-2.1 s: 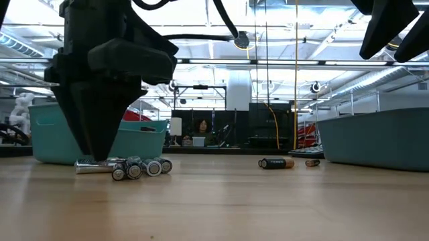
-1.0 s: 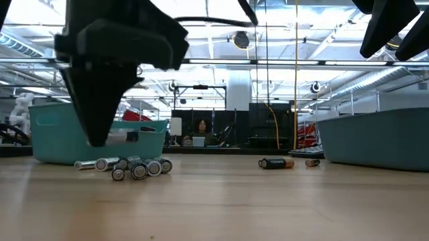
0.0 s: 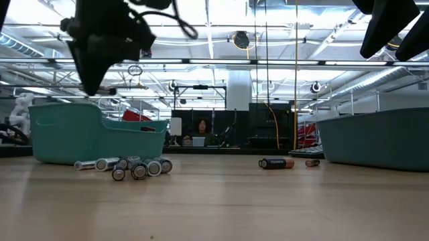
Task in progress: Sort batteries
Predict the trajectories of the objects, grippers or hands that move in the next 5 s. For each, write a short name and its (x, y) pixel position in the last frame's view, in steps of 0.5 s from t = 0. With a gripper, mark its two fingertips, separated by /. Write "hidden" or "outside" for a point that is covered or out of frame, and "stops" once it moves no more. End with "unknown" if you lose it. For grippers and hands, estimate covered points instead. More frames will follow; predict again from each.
thin silver battery: (88, 165) (88, 165) (88, 165) (88, 165) (84, 165) (76, 165) (76, 165) (94, 125) (121, 94) (138, 127) hidden
silver battery with black end: (162, 165) (162, 165) (162, 165) (162, 165) (162, 165) (162, 165) (162, 165) (166, 165) (174, 165) (186, 164) (196, 164)
teal plastic bin: (98, 135) (98, 135) (98, 135) (98, 135) (102, 135) (110, 135) (114, 136) stops
robot's left gripper: (89, 95)/(91, 97) (98, 85)/(114, 90) (102, 76)/(118, 68) (70, 131)/(81, 134) (82, 160)/(91, 164) (84, 173)/(92, 178) (86, 176)/(89, 177) (96, 150)/(96, 150) (141, 65)/(142, 65) (139, 75)/(149, 80) (149, 79)/(162, 75)
robot's right gripper: (394, 58)/(364, 56) (394, 57)/(364, 55) (394, 57)/(364, 55) (393, 54)/(363, 53) (393, 52)/(362, 51) (393, 51)/(362, 50) (393, 49)/(361, 49) (391, 50)/(360, 49) (391, 49)/(360, 48) (392, 47)/(360, 47) (391, 45)/(360, 46)

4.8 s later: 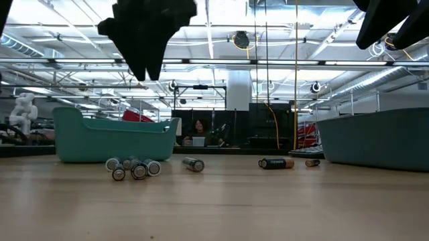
robot's left gripper: (146, 83)/(158, 82) (133, 80)/(147, 76) (178, 109)/(192, 105) (194, 123)/(198, 125) (209, 124)/(203, 127) (208, 140)/(206, 143) (202, 144)/(218, 141) (197, 145)/(217, 141) (191, 146)/(212, 142) (186, 173)/(206, 171) (189, 190)/(194, 190)
robot's right gripper: (392, 46)/(360, 46) (401, 44)/(367, 48) outside/(396, 55) outside/(407, 68) outside outside outside/(418, 61) outside/(419, 58) outside outside outside

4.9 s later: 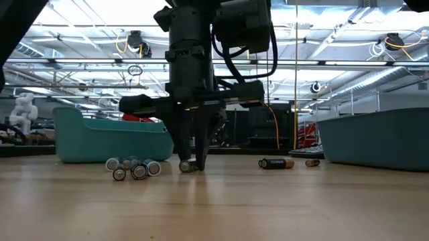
silver battery with black end: (190, 165) (182, 151) (155, 113) (120, 99) (88, 92) hidden hidden hidden hidden hidden hidden
robot's left gripper: (189, 190)/(195, 190) (191, 156)/(195, 156) (176, 104)/(178, 105) (148, 106)/(150, 107) (95, 103)/(98, 104) (111, 110)/(117, 115) (111, 91)/(113, 98) (128, 42)/(130, 44) (111, 43)/(113, 43) (96, 44)/(97, 42) (96, 25)/(94, 21)
robot's right gripper: outside outside outside outside outside/(403, 60) (409, 30)/(383, 26) (274, 64)/(271, 60) (281, 80)/(274, 80) (302, 137)/(290, 134) (314, 163)/(300, 160) (314, 174)/(304, 171)

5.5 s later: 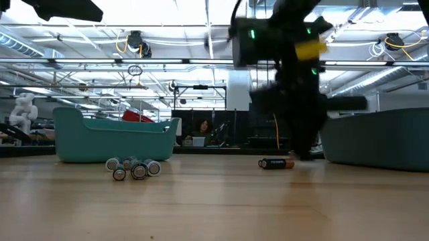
thin black and copper battery: (304, 157) (308, 76) hidden hidden hidden hidden hidden hidden hidden hidden hidden
black and copper battery: (278, 163) (278, 163) (278, 163) (278, 163) (278, 163) (278, 163) (278, 163) (279, 164) (286, 163) (309, 118) (355, 78)
robot's left gripper: (103, 18)/(103, 14) (104, 21)/(105, 17) (103, 23)/(103, 19) (110, 17)/(112, 13) outside outside (147, 24)/(148, 20) stops
robot's right gripper: (302, 159)/(302, 159) (304, 80)/(304, 80) (351, 58)/(349, 59) (317, 61)/(311, 68) (286, 120)/(278, 120) (283, 142)/(274, 140) (275, 155)/(264, 150) (276, 172)/(264, 166) (281, 183)/(279, 182) (299, 121)/(297, 121) (348, 85)/(345, 85)

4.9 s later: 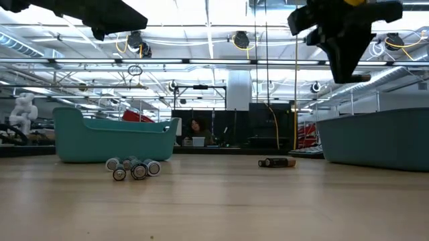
black and copper battery: (280, 163) (280, 163) (280, 163) (280, 163) (285, 163) (302, 159) (344, 72) hidden hidden hidden hidden
thin black and copper battery: (271, 163) (271, 163) (271, 163) (271, 163) (271, 163) (271, 163) (271, 163) (271, 163) (271, 163) (271, 163) (283, 142)
robot's right gripper: (341, 84)/(338, 84) (378, 102)/(371, 99) (308, 96)/(297, 95) (286, 147)/(277, 144) (286, 170)/(276, 166) (294, 178)/(291, 177) (333, 78)/(331, 78) (360, 76)/(356, 76) (294, 105)/(287, 106) (275, 154)/(268, 152) (288, 174)/(287, 174)

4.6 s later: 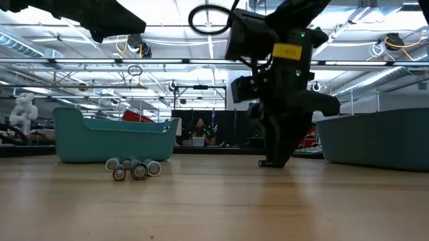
thin black and copper battery: (271, 163) (286, 136) (308, 84) (357, 81) hidden hidden hidden hidden hidden hidden hidden
robot's left gripper: (146, 28)/(147, 25) (146, 29)/(146, 25) (146, 29)/(146, 25) (146, 27)/(146, 22) (146, 27)/(146, 22) (145, 17)/(144, 12) (146, 10)/(145, 3) (154, 19)/(152, 14) (134, 77)/(131, 77) (115, 127)/(103, 128) (111, 150)/(96, 153)
robot's right gripper: (277, 165)/(270, 163) (292, 167)/(291, 167) (308, 87)/(308, 87) (358, 83)/(357, 83) (383, 109)/(381, 108) (325, 66)/(323, 66) (260, 57)/(262, 59) (252, 100)/(253, 101) (247, 100)/(250, 99) (263, 113)/(265, 112) (263, 113)/(265, 112)

